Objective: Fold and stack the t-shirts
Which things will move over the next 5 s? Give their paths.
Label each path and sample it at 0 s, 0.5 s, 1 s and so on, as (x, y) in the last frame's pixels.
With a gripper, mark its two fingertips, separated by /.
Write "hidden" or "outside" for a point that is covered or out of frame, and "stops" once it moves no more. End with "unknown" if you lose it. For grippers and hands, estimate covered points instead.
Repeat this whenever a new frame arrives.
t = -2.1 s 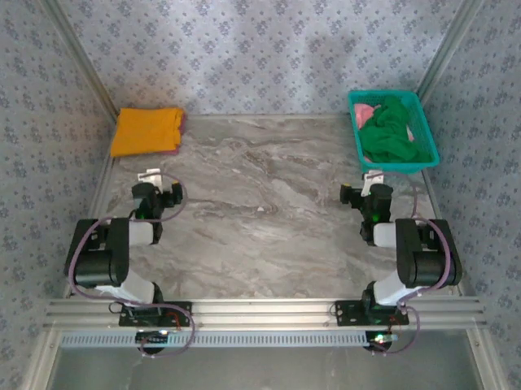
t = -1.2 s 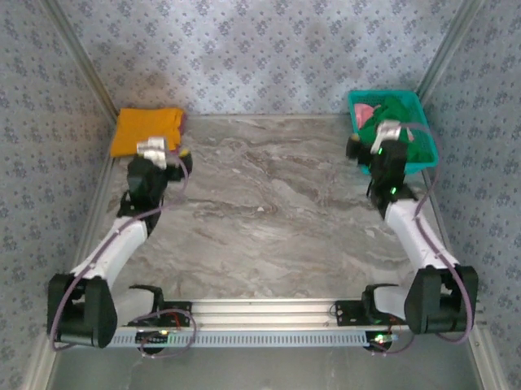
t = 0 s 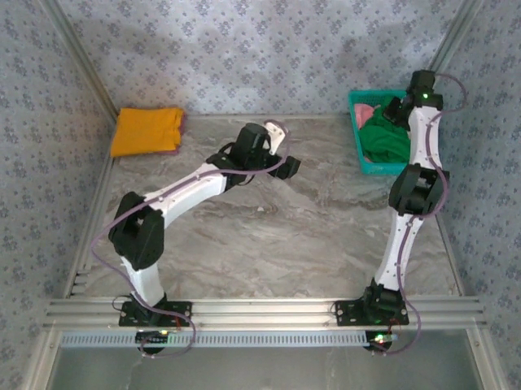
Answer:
green t-shirt: (389, 136) (389, 136) (389, 136) (390, 132) (391, 123) (370, 91) (328, 132) (283, 193) (265, 218) stops
robot's left gripper: (273, 147)/(296, 161) (254, 135)/(279, 149) (264, 155)/(286, 168) (263, 155)/(286, 168) (256, 154)/(280, 166) (235, 130)/(263, 144) (209, 136)/(240, 148) (196, 161)/(225, 168) (242, 182)/(264, 191) (252, 184)/(260, 188) (244, 182)/(244, 182)
robot's right gripper: (389, 118)/(390, 118) (392, 87)/(410, 100) (378, 129)/(390, 138) (387, 122)/(387, 122) (401, 85)/(402, 86) (372, 29)/(373, 29) (310, 36)/(311, 35) (276, 108)/(299, 105) (317, 161)/(337, 167) (304, 176)/(324, 181) (276, 180)/(293, 184)

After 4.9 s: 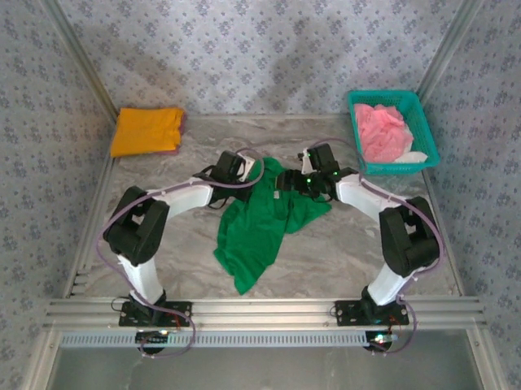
green t-shirt: (265, 218) (257, 215) (258, 216) (258, 216) (258, 216) (257, 216) (257, 216) (245, 214) stops
robot's left gripper: (247, 186)/(247, 186) (209, 165)/(209, 165) (234, 168)/(234, 168) (233, 165)/(233, 165) (193, 151)/(217, 152) (259, 194)/(278, 194) (267, 198)/(270, 198) (245, 182)/(246, 182) (235, 190)/(254, 189) (248, 207)/(258, 207) (242, 201)/(252, 201)
robot's right gripper: (279, 184)/(296, 188) (279, 178)/(295, 183) (257, 169)/(271, 165) (260, 186)/(273, 167) (302, 166)/(320, 166) (311, 172)/(329, 176) (306, 183)/(321, 188) (312, 182)/(313, 182) (303, 176)/(308, 179) (303, 173)/(308, 176) (299, 171)/(307, 175)

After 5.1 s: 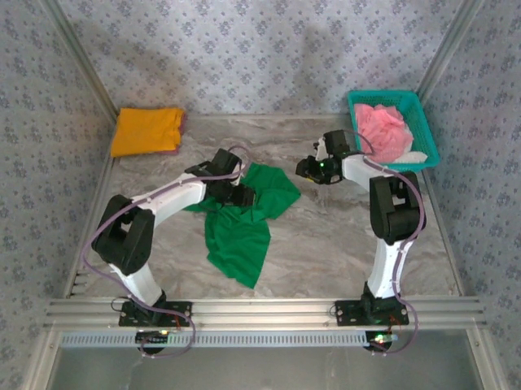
green t-shirt: (241, 214) (242, 214) (241, 213) (242, 207) (254, 186) (256, 180) (252, 185) (262, 215) stops
robot's left gripper: (240, 201)/(251, 201) (252, 212)/(253, 212) (237, 203)/(237, 203) (195, 202)/(195, 202) (184, 189)/(184, 189) (168, 169)/(168, 169) (173, 187)/(173, 187) (167, 229)/(183, 216) (199, 169)/(217, 164) (208, 181)/(219, 179) (212, 186)/(212, 186)
robot's right gripper: (297, 173)/(305, 176) (296, 174)/(304, 178) (292, 180)/(303, 186) (281, 188)/(281, 188) (324, 154)/(324, 154) (345, 144)/(345, 144) (339, 162)/(339, 162) (341, 205)/(353, 213) (332, 183)/(345, 190) (307, 173)/(324, 178) (315, 183)/(322, 185)

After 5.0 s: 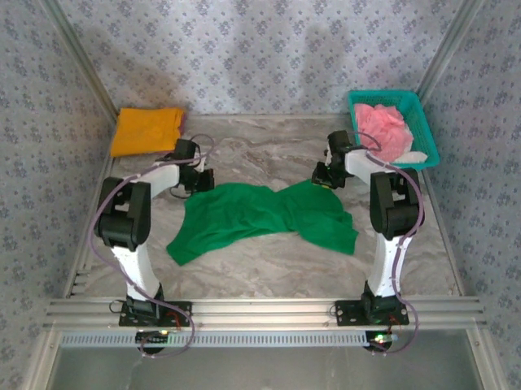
green t-shirt: (260, 216) (260, 216) (260, 216) (259, 214) (248, 201) (260, 184) (269, 177) (264, 199) (256, 227) stops
robot's left gripper: (212, 186)/(212, 186) (191, 172)/(192, 172) (202, 187)/(221, 185) (221, 186)/(222, 186) (195, 164)/(196, 164) (177, 154)/(178, 154) (144, 138)/(145, 138) (145, 123)/(145, 123) (193, 155)/(202, 156) (186, 149)/(202, 151) (206, 193)/(221, 192)
robot's right gripper: (315, 183)/(323, 185) (325, 177)/(328, 178) (347, 215)/(366, 231) (340, 238)/(341, 240) (356, 196)/(356, 197) (375, 154)/(376, 155) (402, 148)/(403, 148) (409, 136)/(410, 136) (346, 163)/(352, 166) (343, 145)/(356, 151) (331, 190)/(346, 198)

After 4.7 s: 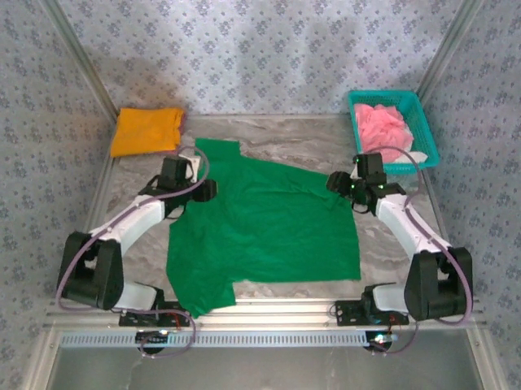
green t-shirt: (254, 226) (254, 226) (254, 226) (256, 225) (257, 224) (257, 224) (259, 214) (260, 207) (260, 207) (260, 199) (259, 185)
robot's left gripper: (197, 186)/(213, 186) (207, 191)/(222, 190) (206, 191)/(221, 190) (202, 192)/(217, 191) (200, 192)/(215, 190) (197, 197)/(213, 194) (195, 191)/(210, 186) (197, 170)/(211, 165) (203, 180)/(203, 180) (207, 171)/(207, 171) (208, 154)/(211, 153)
robot's right gripper: (331, 182)/(345, 188) (326, 194)/(339, 202) (328, 191)/(329, 192) (338, 170)/(342, 172) (319, 140)/(319, 140) (312, 169)/(312, 169) (310, 152)/(311, 152) (312, 129)/(313, 129) (317, 173)/(318, 174) (315, 174)/(316, 174) (312, 157)/(312, 157)

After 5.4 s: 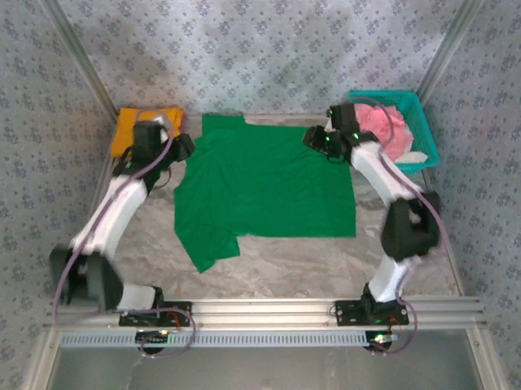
robot's left gripper: (176, 149)/(189, 143) (178, 255)/(191, 244) (191, 272)/(204, 262) (195, 273)/(206, 264) (198, 271)/(207, 264) (202, 269)/(204, 267) (195, 274)/(203, 269) (195, 268)/(204, 262) (195, 270)/(204, 264) (196, 270)/(200, 267) (197, 269)/(197, 269)
robot's right gripper: (307, 140)/(318, 144) (328, 208)/(340, 211) (288, 217)/(301, 211) (286, 216)/(300, 210) (283, 217)/(297, 210) (285, 218)/(300, 210) (285, 218)/(301, 209) (286, 220)/(303, 211) (286, 220)/(304, 211) stops

